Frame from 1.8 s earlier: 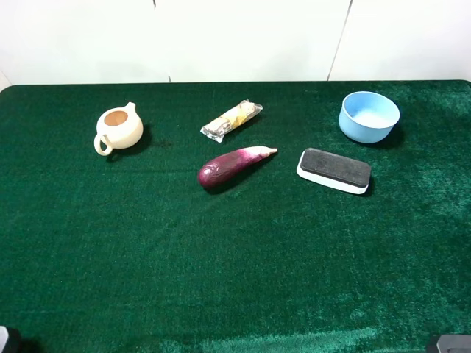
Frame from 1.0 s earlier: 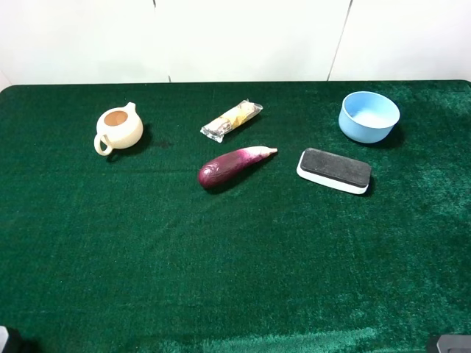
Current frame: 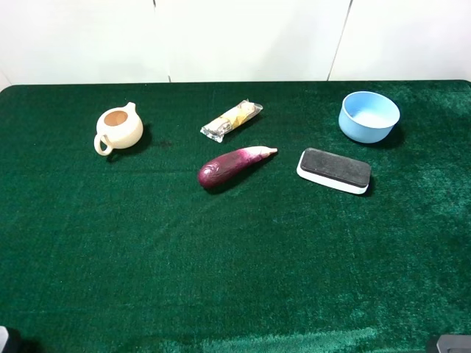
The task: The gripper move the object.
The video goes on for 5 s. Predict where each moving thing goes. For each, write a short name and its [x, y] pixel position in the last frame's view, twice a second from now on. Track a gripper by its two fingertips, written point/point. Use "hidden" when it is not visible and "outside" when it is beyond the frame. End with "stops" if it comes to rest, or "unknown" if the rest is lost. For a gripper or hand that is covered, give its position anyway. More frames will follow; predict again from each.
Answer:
yellow snack in clear wrapper: [232, 121] [232, 121] [232, 121] [232, 121] [232, 121] [232, 121] [232, 121] [232, 121] [232, 122] [232, 121] [237, 107]
black robot gripper: outside outside [313, 68]/[322, 76] [281, 79]/[288, 87] [260, 89]/[266, 100] [243, 101]/[250, 115] [226, 114]/[235, 130] [225, 118]/[232, 134] [226, 122]/[232, 136] [226, 122]/[231, 135] [230, 109]/[235, 122]

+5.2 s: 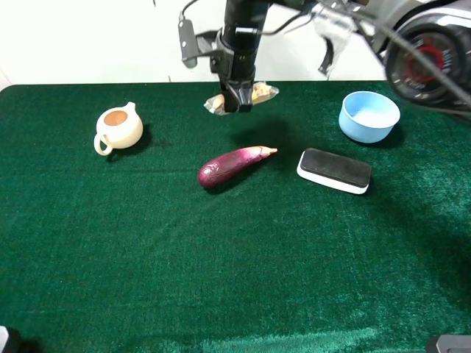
yellow snack in clear wrapper: [241, 98] [285, 119] [325, 176] [289, 218] [265, 235] [259, 234] [261, 236] stops
black robot gripper: [233, 99]/[238, 112] [278, 120]/[282, 134] [318, 176]/[323, 193] [284, 217]/[287, 236] [259, 233]/[262, 252] [254, 230]/[256, 251] [253, 227]/[255, 257] [253, 223]/[253, 262] [262, 200]/[261, 242] [305, 144]/[287, 203] [405, 99]/[367, 190]

